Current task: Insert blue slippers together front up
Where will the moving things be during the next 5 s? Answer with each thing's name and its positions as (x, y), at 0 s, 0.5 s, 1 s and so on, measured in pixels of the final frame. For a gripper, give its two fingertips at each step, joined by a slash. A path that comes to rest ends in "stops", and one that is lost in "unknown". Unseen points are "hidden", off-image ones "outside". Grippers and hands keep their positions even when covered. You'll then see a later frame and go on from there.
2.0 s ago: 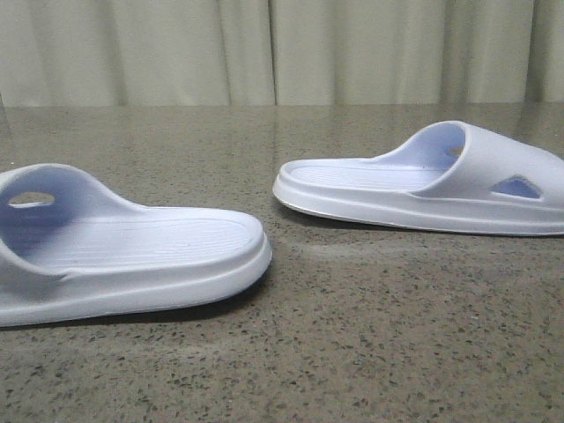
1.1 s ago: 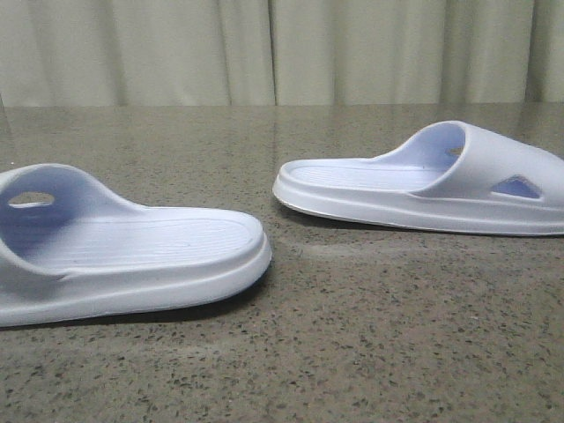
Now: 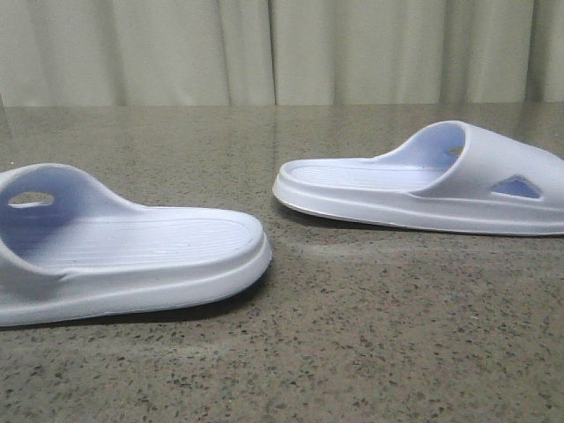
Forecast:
pale blue slipper: (106, 250) (106, 250) (106, 250) (106, 250) (106, 250) (106, 250) (106, 250) (106, 250) (106, 250) (109, 240) (114, 211)

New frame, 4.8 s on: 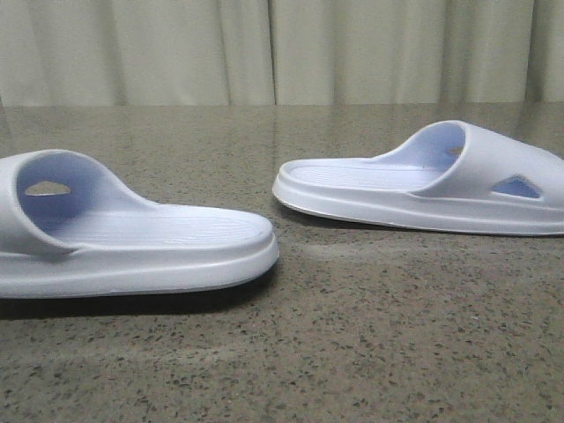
pale blue slipper: (110, 234) (120, 176) (130, 117) (132, 107) (132, 109) stops
pale blue slipper: (439, 185) (439, 185) (439, 185) (439, 185) (439, 185) (439, 185) (439, 185) (434, 185) (433, 179) (434, 135) (432, 7)

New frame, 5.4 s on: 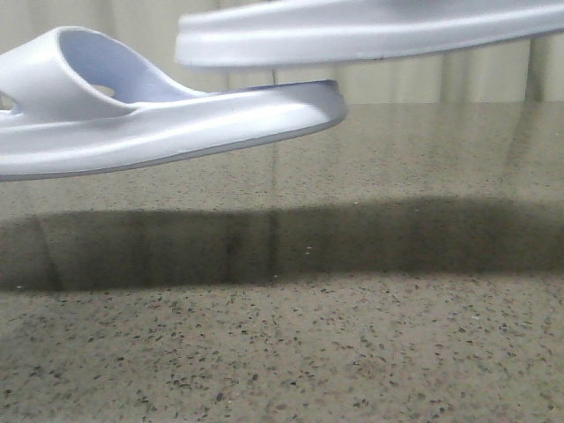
pale blue slipper: (133, 117) (137, 132) (134, 126) (130, 108) (122, 142) (119, 124) (122, 118) (137, 99) (152, 79) (163, 76) (159, 114)
pale blue slipper: (397, 18) (395, 58) (370, 63) (291, 42) (263, 66) (241, 51) (238, 48) (257, 34) (275, 21) (302, 15) (326, 42)
right gripper: outside outside outside (486, 1)/(504, 28) (421, 13)/(446, 38) (397, 0)/(417, 11) (381, 0)/(401, 2) outside outside outside outside

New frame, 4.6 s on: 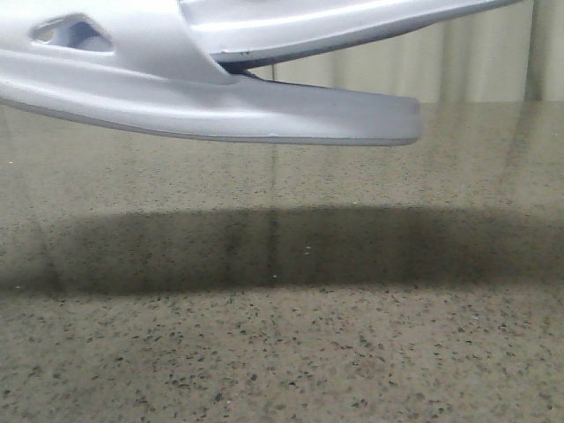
pale blue slipper: (166, 78) (157, 123) (181, 154) (182, 167) (183, 181) (188, 199) stops
pale blue slipper: (308, 14) (330, 49) (339, 113) (342, 130) (345, 148) (333, 147) stops
left gripper: outside outside (37, 92)/(26, 129) (43, 105)/(29, 153) (50, 118)/(31, 177) (39, 133)/(15, 209) outside outside outside outside outside

